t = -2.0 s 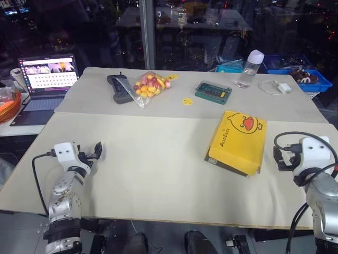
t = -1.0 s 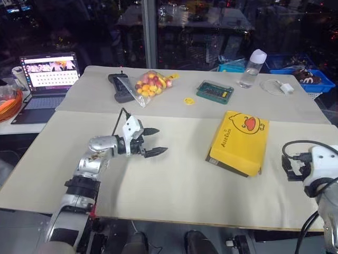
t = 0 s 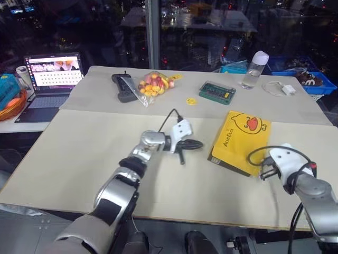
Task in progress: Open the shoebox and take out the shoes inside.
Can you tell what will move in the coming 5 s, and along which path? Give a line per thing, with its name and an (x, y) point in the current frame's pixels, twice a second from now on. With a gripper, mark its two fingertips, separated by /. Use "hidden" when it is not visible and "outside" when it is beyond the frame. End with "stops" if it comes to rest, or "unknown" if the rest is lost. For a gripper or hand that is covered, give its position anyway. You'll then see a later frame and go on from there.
yellow-lidded shoebox: (237, 143) (233, 139) (207, 132) (177, 150) (170, 152) (169, 152) (169, 152) (161, 151) (148, 153) stops
left gripper: (202, 143)/(203, 145) (207, 143)/(208, 145) (180, 140)/(181, 142) (148, 159)/(149, 161) (145, 176)/(145, 179) (128, 175)/(130, 176) (118, 186)/(120, 188) (120, 192)/(121, 194) (126, 190)/(127, 192) (128, 182)/(129, 184) (127, 164)/(128, 165)
right gripper: (261, 160)/(264, 159) (250, 151)/(251, 150) (221, 143)/(222, 141) (198, 160)/(200, 158) (193, 152)/(194, 150) (195, 159)/(195, 157) (193, 157)/(193, 155) (180, 138)/(181, 136) (161, 93)/(160, 87) (177, 148)/(172, 130) (184, 147)/(178, 141)

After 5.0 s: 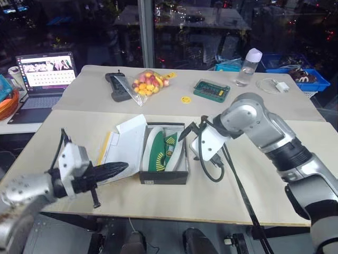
yellow-lidded shoebox: (148, 153) (148, 153) (148, 153) (149, 152) (145, 150) (148, 146) (151, 142) (155, 139) (150, 138) (145, 138) (145, 138)
green sneaker with white sole: (174, 151) (174, 151) (174, 151) (175, 150) (171, 149) (164, 128) (157, 107) (185, 107) (218, 122) (245, 134) (245, 136)
green sneaker with white sole: (155, 151) (155, 151) (155, 151) (157, 150) (151, 148) (152, 145) (153, 142) hidden hidden hidden hidden
left gripper: (127, 164)/(128, 165) (116, 153)/(117, 155) (117, 158)/(117, 160) (118, 154)/(118, 156) (118, 153)/(119, 155) (119, 154)/(120, 156) (120, 154)/(121, 156) (123, 154)/(123, 155) stops
right gripper: (184, 147)/(178, 141) (186, 147)/(172, 138) (182, 150)/(165, 140) (183, 151)/(170, 148) (177, 151)/(171, 150) (170, 129)/(169, 123) (163, 106)/(167, 96) (187, 108)/(192, 98) (214, 125)/(217, 116) (235, 139)/(238, 130) (226, 125)/(235, 108)

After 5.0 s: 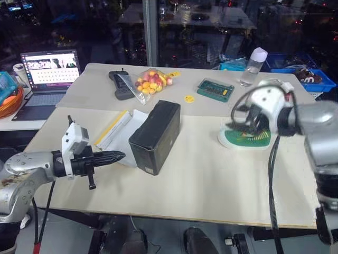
yellow-lidded shoebox: (145, 138) (146, 138) (158, 143) (158, 143) (148, 138) (146, 137) (145, 137) (146, 134) (143, 131) (149, 140) (149, 140)
green sneaker with white sole: hidden hidden hidden (162, 143) (155, 139) (154, 139) (153, 139) (154, 137) (157, 125) (167, 113) (247, 120)
left gripper: (125, 153)/(126, 155) (126, 153)/(127, 156) (128, 153)/(128, 155) (128, 153)/(129, 155) (128, 153)/(128, 155) (128, 153)/(129, 156) (129, 155)/(129, 157) (129, 153)/(130, 156) (130, 151)/(131, 153) (130, 152)/(130, 154) (133, 154)/(134, 156)
right gripper: (226, 125)/(235, 108) (153, 124)/(160, 111) (181, 143)/(187, 130) (191, 153)/(197, 140) (190, 141)/(196, 126) (170, 141)/(168, 126) (158, 144)/(149, 133) (160, 138)/(152, 131) (162, 125)/(157, 116) (172, 113)/(167, 105) (247, 122)/(249, 114)

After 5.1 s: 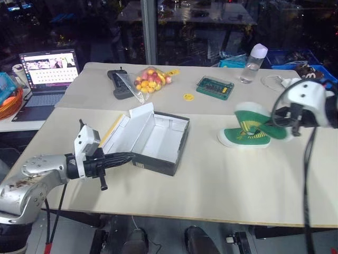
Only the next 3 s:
green sneaker with white sole: (262, 122) (245, 164) (245, 152) (243, 145) (244, 146) (246, 147) (247, 148)
left gripper: (134, 154)/(135, 156) (137, 154)/(138, 157) (137, 154)/(138, 156) (137, 153)/(138, 155) (124, 147)/(125, 149) (89, 142)/(90, 144) (67, 150)/(69, 152)
right gripper: (262, 124)/(266, 115) (246, 164)/(246, 157) (242, 151)/(242, 144) (239, 144)/(241, 135) (244, 137)/(253, 128) (250, 142)/(268, 135) (245, 161)/(266, 157)

